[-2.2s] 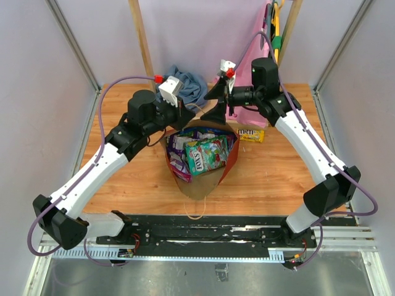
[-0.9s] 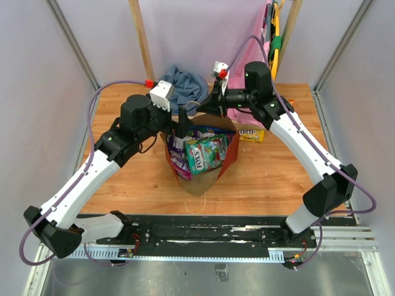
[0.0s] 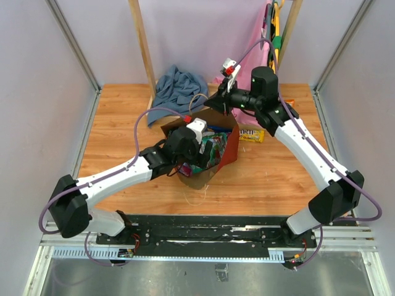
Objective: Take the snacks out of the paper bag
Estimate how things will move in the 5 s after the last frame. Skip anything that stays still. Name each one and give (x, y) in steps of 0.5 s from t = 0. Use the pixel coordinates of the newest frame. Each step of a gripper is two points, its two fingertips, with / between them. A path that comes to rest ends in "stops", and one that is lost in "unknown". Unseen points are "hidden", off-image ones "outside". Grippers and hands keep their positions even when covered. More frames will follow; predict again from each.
teal candy packet: (207, 152) (207, 153) (207, 153) (207, 153) (204, 151) (201, 136) (179, 113) (153, 81) (130, 57) (126, 94) (124, 109)
robot's left gripper: (191, 148)/(210, 157) (189, 142)/(208, 149) (190, 143)/(209, 150) (194, 147)/(205, 151) (197, 147)/(197, 148) (187, 131)/(187, 131) (158, 106)/(159, 106) (149, 55)/(149, 55) (113, 49)/(113, 49) (119, 88)/(119, 88) (111, 110)/(111, 110)
robot's right gripper: (204, 103)/(204, 102) (205, 107)/(205, 106) (205, 110)/(205, 109) (206, 110)/(206, 110) (206, 111)/(206, 110) (210, 110)/(211, 110) (211, 111)/(211, 110) (212, 113)/(212, 113) (212, 116)/(212, 115) stops

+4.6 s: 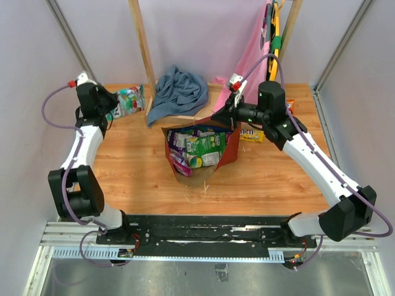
red paper bag: (201, 150) (201, 149) (201, 147) (202, 145) (202, 144) (201, 153) (200, 160) (200, 161) (199, 155) stops
teal candy packet: (126, 102) (123, 111) (126, 107) (129, 102) stops
robot's left gripper: (115, 96)/(115, 96) (111, 110)/(111, 110) (113, 98)/(113, 98) (103, 105)/(113, 92) (118, 121)/(132, 108) (124, 114)/(141, 105) (150, 131)/(163, 138) (182, 158)/(192, 169) (205, 177)/(221, 190) (190, 162)/(210, 170) (193, 163)/(210, 166)
robot's right gripper: (211, 117)/(211, 117) (211, 117)/(211, 117) (209, 119)/(210, 119) (210, 120)/(210, 120) (209, 120)/(209, 120) (200, 130)/(200, 130) (199, 128)/(199, 127) (194, 131)/(195, 131) (199, 127)/(199, 127) (203, 126)/(204, 125) (204, 126)/(205, 126)

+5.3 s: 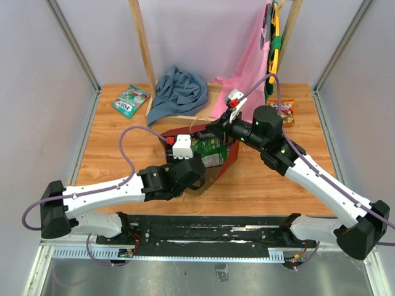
red paper bag: (199, 157) (201, 154) (201, 151) (200, 149) (199, 148) (199, 146) (199, 145) stops
purple candy packet: (179, 163) (179, 162) (179, 160) (179, 157) (181, 152) (177, 144) (133, 136) (122, 133) (127, 118) (114, 113) (94, 112)
robot's left gripper: (183, 163)/(200, 163) (177, 174)/(195, 174) (169, 172)/(186, 171) (176, 164)/(176, 164) (180, 152)/(180, 152) (177, 149)/(178, 149) (128, 140)/(128, 140) (123, 139)/(123, 139) (136, 124)/(137, 124) (132, 83)/(132, 83) (89, 101)/(89, 101)
robot's right gripper: (205, 126)/(206, 126) (205, 128)/(206, 127) (205, 128)/(206, 128) (205, 129)/(206, 129) (203, 133)/(204, 132) (203, 132)/(203, 132) (209, 128)/(209, 128) (205, 131)/(205, 131) (203, 132)/(203, 132) stops

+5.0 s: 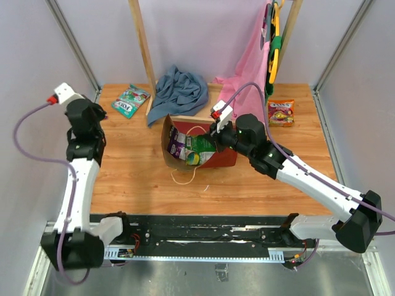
red paper bag: (199, 143) (198, 142) (198, 142) (198, 142) (197, 142) (197, 142) (197, 142) (194, 151) (190, 162) (188, 168) (188, 169)
purple candy packet: (93, 112) (115, 112) (112, 123) (109, 125) (108, 126) (108, 124) stops
robot's left gripper: (92, 104)/(92, 104) (111, 107)/(111, 107) (103, 125)/(107, 121) (94, 128)/(106, 117) (106, 128)/(106, 128) (107, 128)/(107, 128) (100, 118)/(111, 109) (115, 100)/(134, 94) (121, 104)/(140, 101) (126, 119)/(143, 118) (137, 146)/(152, 144)
robot's right gripper: (203, 135)/(203, 135) (202, 137)/(203, 137) (201, 140)/(201, 139) (199, 142)/(200, 141) (200, 142)/(200, 142) (201, 142)/(201, 141) (201, 141)/(201, 141) (199, 145)/(199, 145) (188, 173)/(189, 172) (187, 191)/(187, 190) (187, 193)/(187, 193)

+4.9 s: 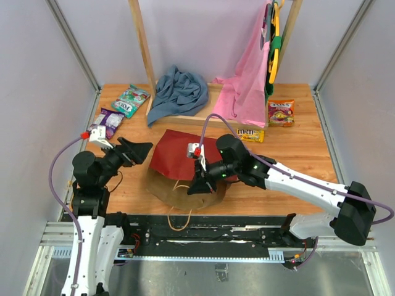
red paper bag: (188, 169) (188, 169) (189, 168) (190, 164) (191, 161) (194, 156) (199, 146) (201, 149) (196, 155) (194, 158) (193, 160)
dark purple snack packet: hidden hidden hidden hidden hidden (183, 151) (186, 140) (186, 139) (184, 147) (183, 150) (183, 151)
robot's left gripper: (137, 145)/(152, 143) (140, 155)/(154, 155) (145, 162)/(158, 163) (139, 156)/(153, 160) (148, 150)/(160, 159) (157, 138)/(169, 149) (188, 151)/(194, 163) (179, 141)/(192, 147) (188, 156)/(201, 162) (189, 174)/(202, 178) (185, 167)/(193, 167)
robot's right gripper: (187, 193)/(187, 192) (186, 194)/(186, 193) (184, 184)/(184, 184) (185, 167)/(185, 167) (186, 166)/(186, 165) (190, 156)/(190, 156) (197, 129)/(197, 129) (205, 122)/(205, 122) (206, 130)/(207, 130) (206, 134)/(206, 133) (208, 135)/(208, 134)

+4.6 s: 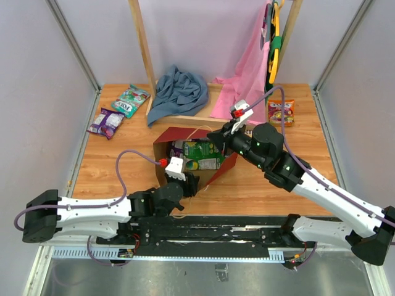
red paper bag: (193, 159) (193, 160) (193, 160) (194, 159) (199, 156) (199, 153) (199, 151) (200, 149) (200, 148) stops
green candy packet: (204, 155) (204, 156) (204, 156) (205, 157) (207, 154) (208, 154) (205, 154) (190, 150) (156, 143) (127, 131) (128, 115)
dark purple snack packet: (183, 150) (183, 151) (183, 151) hidden hidden (194, 144) (194, 145) (198, 146) stops
robot's left gripper: (187, 172)/(199, 175) (188, 169)/(196, 169) (192, 171)/(201, 171) (185, 159)/(198, 158) (190, 156)/(204, 155) (198, 156)/(198, 156) (193, 154)/(194, 154) (177, 151)/(178, 151) (141, 144)/(141, 144) (100, 139)/(100, 139) (114, 110)/(114, 110)
robot's right gripper: (207, 134)/(208, 133) (208, 135)/(209, 135) (209, 135)/(209, 135) (209, 136)/(209, 135) (209, 136)/(209, 136) (208, 137)/(208, 137) (207, 137)/(208, 137) (208, 136)/(209, 136) (208, 137)/(208, 136) (205, 139)/(205, 139) (203, 141)/(203, 140)

